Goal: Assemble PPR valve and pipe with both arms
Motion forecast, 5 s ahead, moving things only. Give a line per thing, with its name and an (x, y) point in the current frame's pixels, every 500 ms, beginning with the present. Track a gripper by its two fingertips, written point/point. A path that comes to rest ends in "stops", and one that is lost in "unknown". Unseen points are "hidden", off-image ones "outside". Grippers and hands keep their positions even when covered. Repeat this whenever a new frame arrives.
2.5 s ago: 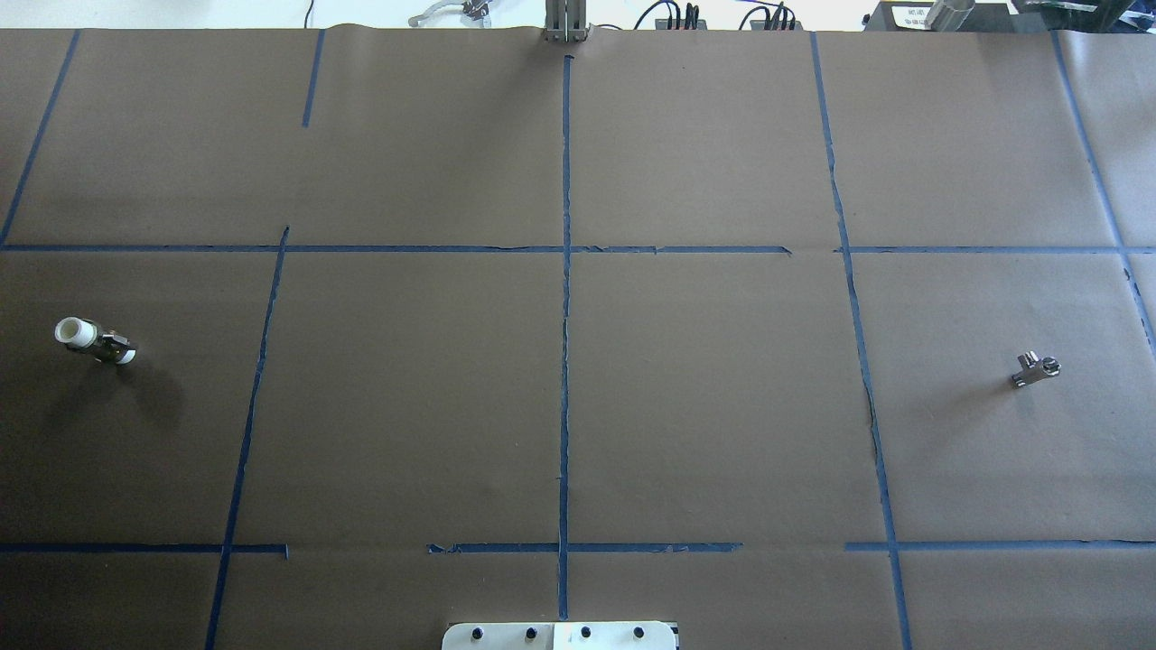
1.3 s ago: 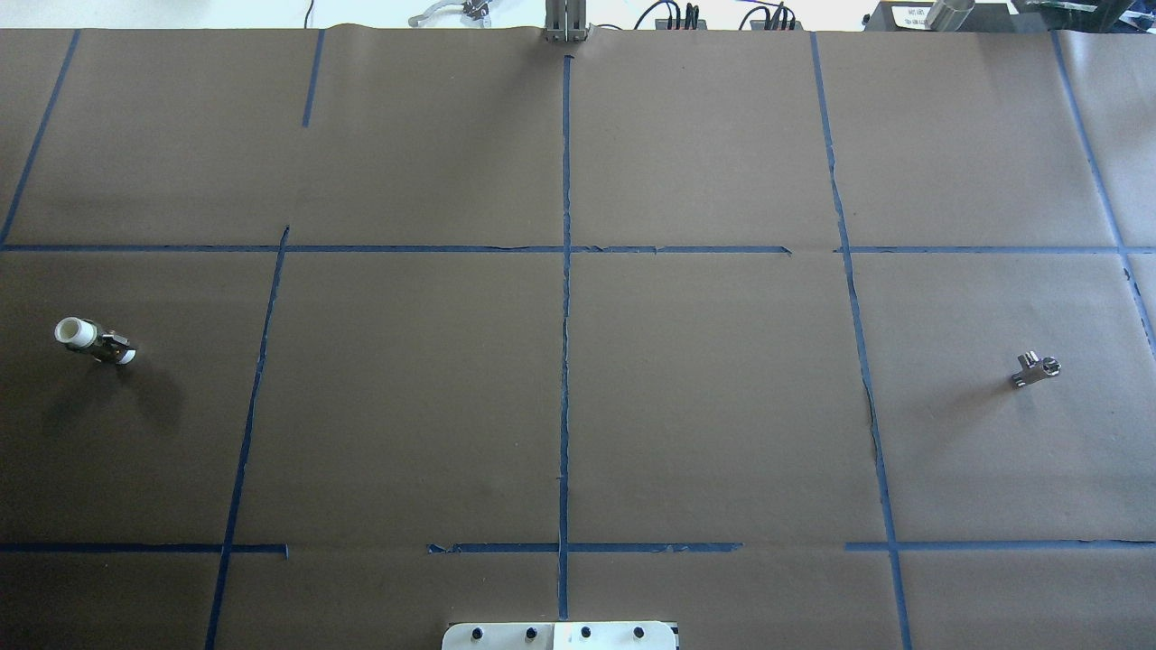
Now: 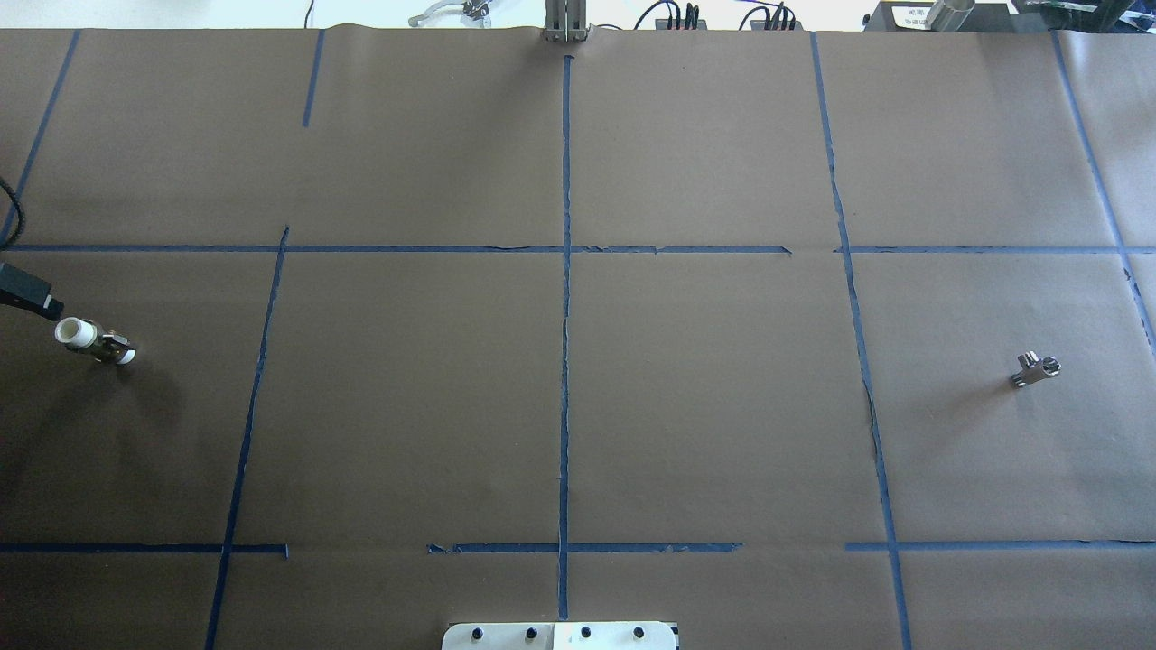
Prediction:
white PPR valve: (96, 341) (96, 341) (96, 341) (96, 341) (178, 328) (262, 315) (428, 354) (530, 337) (557, 325) stops
robot's left gripper: outside/(55, 316) (31, 331)/(99, 331) (42, 335)/(100, 336) (64, 335)/(90, 335) (95, 313)/(122, 311) (232, 306)/(261, 304) (413, 353)/(443, 351) (520, 331)/(548, 326) (546, 321)/(573, 316) stops

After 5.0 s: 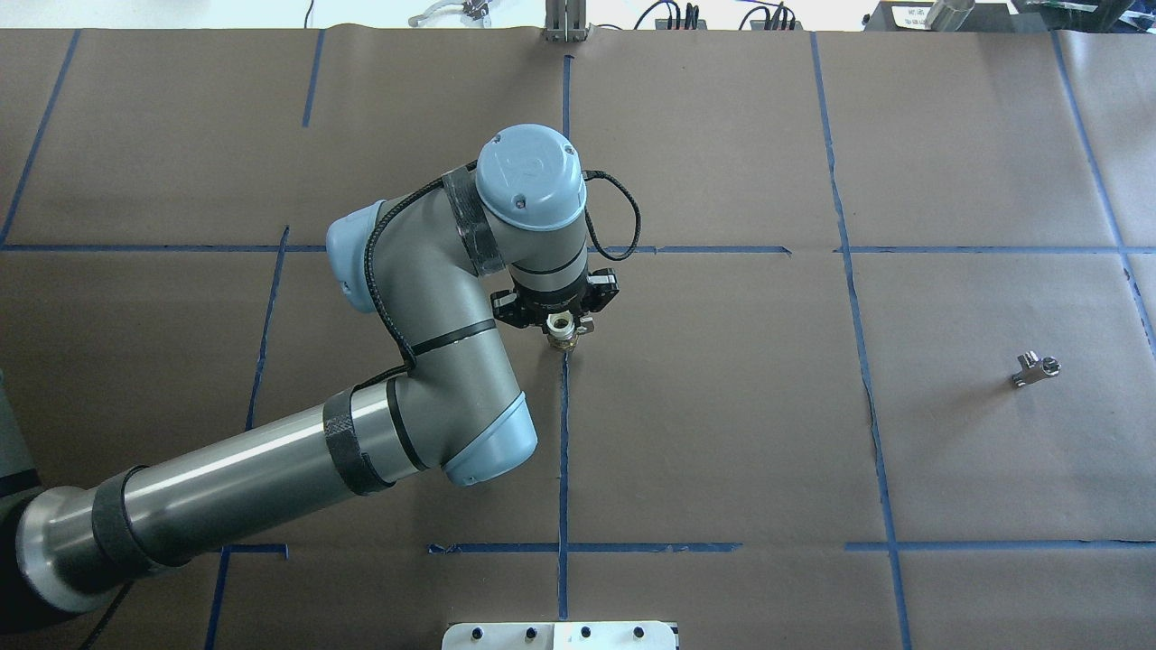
metal tee pipe fitting: (1035, 370) (1035, 370) (1035, 370) (1035, 370) (1035, 370) (1035, 370) (1035, 370) (1035, 370) (1021, 355) (870, 312) (655, 300)
robot's left gripper: (547, 328)/(574, 322) (540, 328)/(585, 319) (540, 318)/(600, 304) (496, 299)/(559, 283) (463, 279)/(526, 261) (441, 281)/(504, 262) (438, 281)/(502, 262) (436, 281)/(500, 262) (429, 277)/(493, 258) (380, 289)/(445, 269) (348, 304)/(414, 284)
robot's right gripper: outside outside outside (1079, 318)/(1142, 307) (1028, 368)/(1093, 360) (1026, 387)/(1090, 379) (1013, 379)/(1071, 372) (1018, 375)/(1051, 371) (1011, 364)/(1031, 361) (867, 311)/(887, 314) (645, 299)/(668, 307)

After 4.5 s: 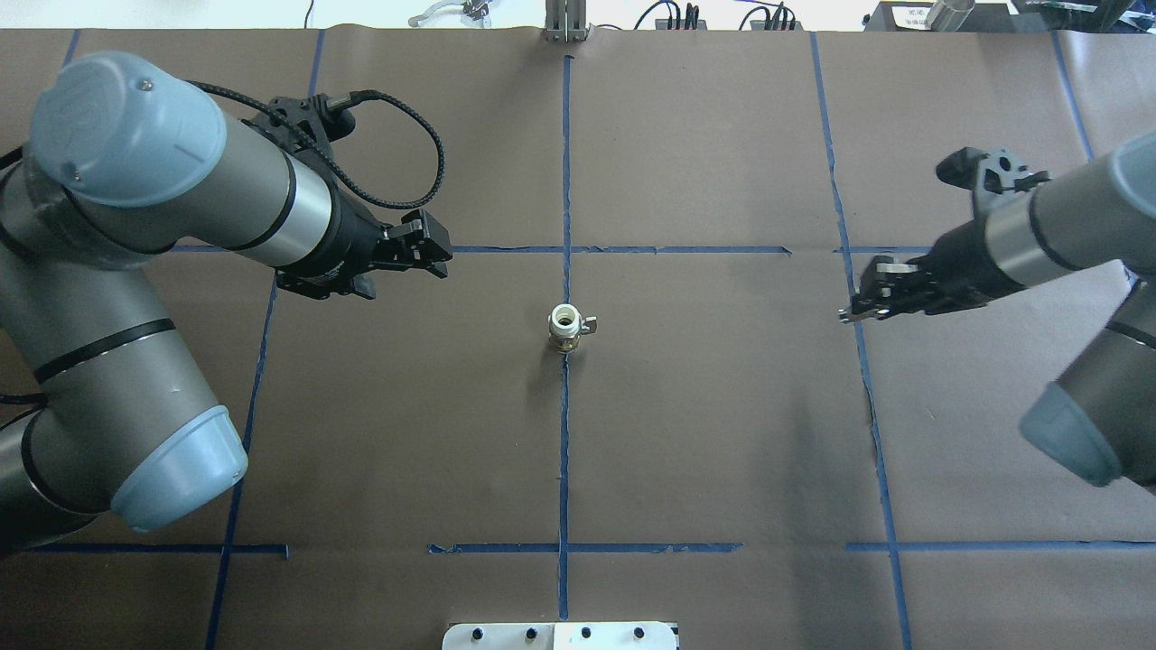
metal tee pipe fitting: (860, 309) (641, 300) (559, 292) (557, 304) (563, 308) stops
robot's left gripper: (377, 290)/(442, 270) (347, 305)/(413, 285) stops
robot's right gripper: (851, 309)/(872, 313) (634, 297)/(657, 305) (538, 282)/(561, 292) (540, 301)/(562, 311) (550, 303)/(572, 314) (553, 303)/(575, 313) (557, 304)/(579, 315) stops

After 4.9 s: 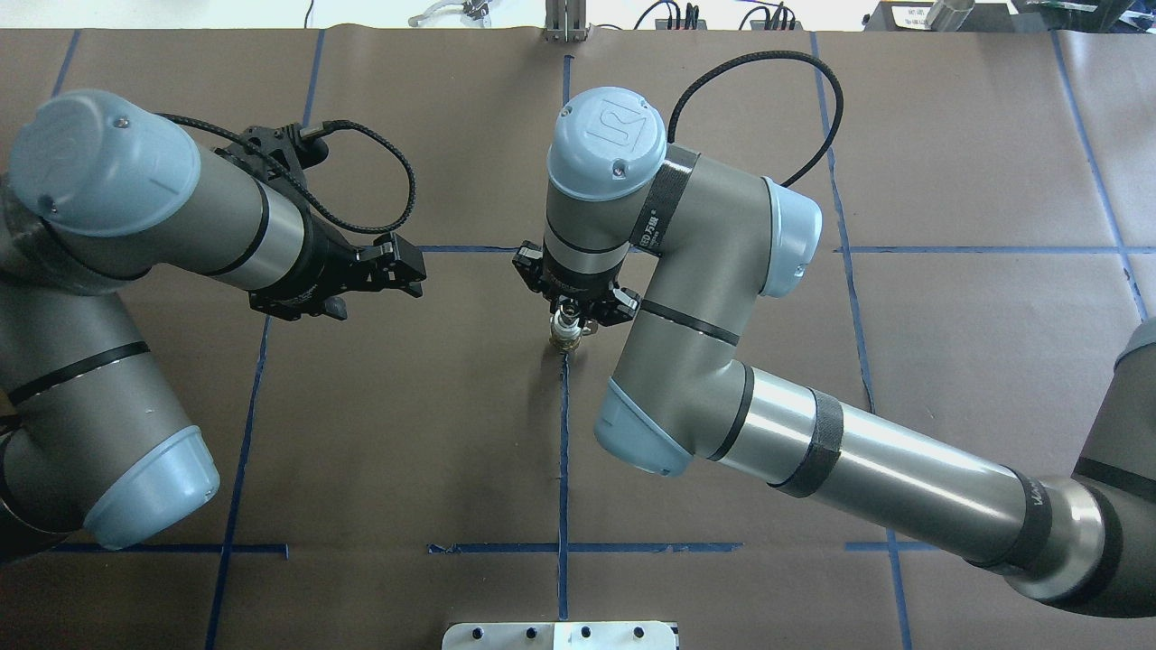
robot's left gripper: (348, 311)/(416, 290) (346, 311)/(415, 290) (334, 311)/(403, 291) (257, 319)/(327, 313) (115, 293)/(184, 300) outside outside outside outside outside outside
robot's right gripper: (557, 311)/(580, 322) (542, 300)/(597, 327) (587, 269)/(658, 306) (780, 237)/(857, 271) (991, 231)/(1072, 245) outside outside outside outside outside outside

